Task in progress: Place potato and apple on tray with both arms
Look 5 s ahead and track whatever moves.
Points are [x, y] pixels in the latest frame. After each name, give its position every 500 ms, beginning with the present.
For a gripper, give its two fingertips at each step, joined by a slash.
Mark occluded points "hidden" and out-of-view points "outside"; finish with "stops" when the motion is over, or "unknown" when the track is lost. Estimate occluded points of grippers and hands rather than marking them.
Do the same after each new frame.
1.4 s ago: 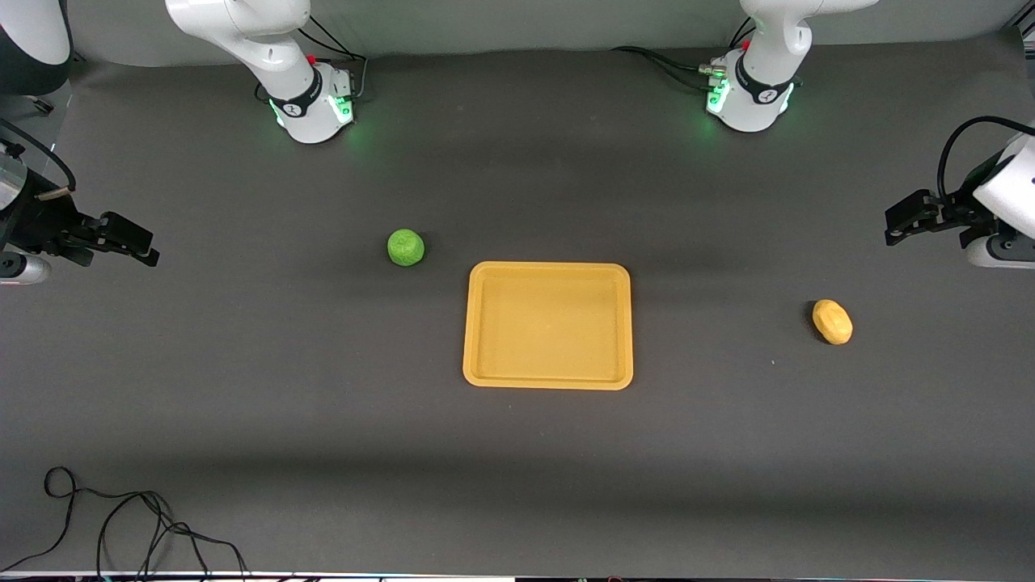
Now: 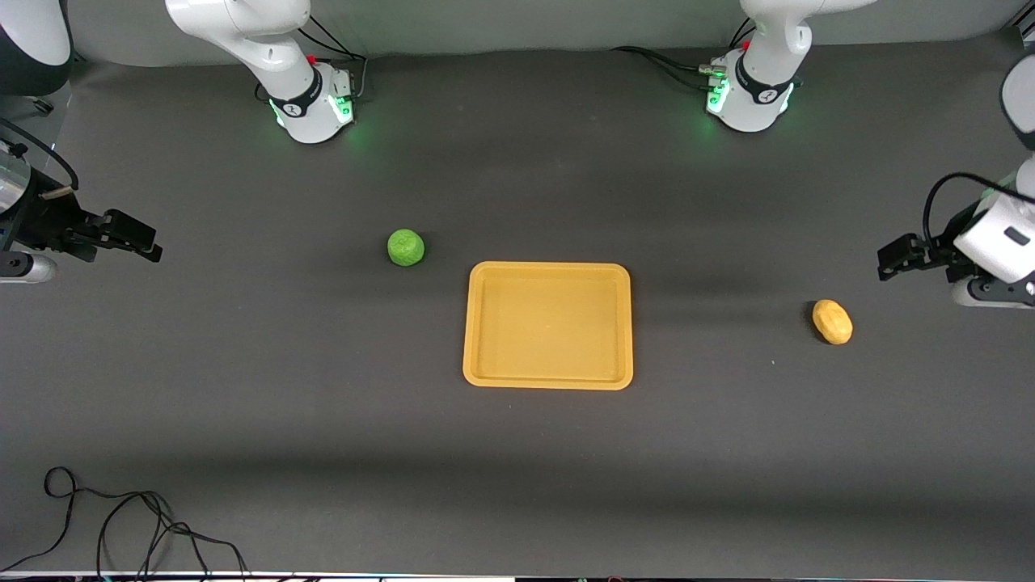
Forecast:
yellow potato: [831, 322] [831, 322] [831, 322] [831, 322] [810, 317] hidden [605, 318] stops
robot's left gripper: [885, 275]/[948, 277] [868, 299]/[922, 304] [824, 315]/[868, 319] [818, 322]/[845, 323] [800, 321]/[828, 319] [655, 305]/[684, 303] [593, 306]/[620, 306] [593, 321]/[619, 320] [594, 323]/[621, 321] [586, 327]/[627, 324] [626, 321]/[674, 314]
robot's right gripper: [97, 256]/[157, 256] [98, 255]/[159, 253] [100, 256]/[160, 253] [101, 257]/[161, 254] [164, 249]/[223, 248] [305, 197]/[363, 201] [316, 162]/[368, 164] [343, 198]/[390, 199] [375, 226]/[417, 226] [383, 241]/[422, 241] [388, 249]/[418, 250]

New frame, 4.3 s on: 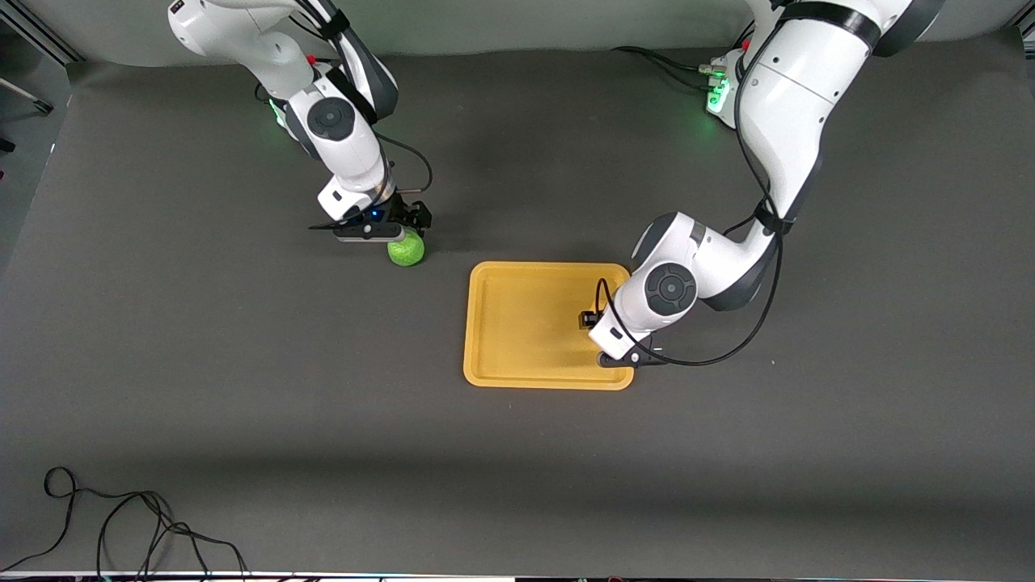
green apple: [406, 247] [402, 248] [397, 249] [396, 252] [401, 260] [411, 270] [470, 291] [529, 312] [543, 326] [537, 336] [537, 336]
robot's left gripper: [590, 325]/[624, 323] [592, 328]/[635, 323] [708, 319]/[764, 313] [834, 290]/[899, 292] [839, 272]/[904, 277] [854, 271]/[920, 275] [878, 273]/[945, 274] [882, 257]/[948, 260] [891, 251]/[958, 257] stops
robot's right gripper: [379, 233]/[420, 233] [383, 246]/[421, 248] [389, 253]/[419, 255] [358, 235]/[394, 238] [334, 223]/[376, 227] [392, 272]/[436, 275] [501, 274]/[542, 279] [527, 306]/[564, 310] [522, 332]/[555, 336] [518, 333]/[559, 337] [512, 306]/[559, 313]

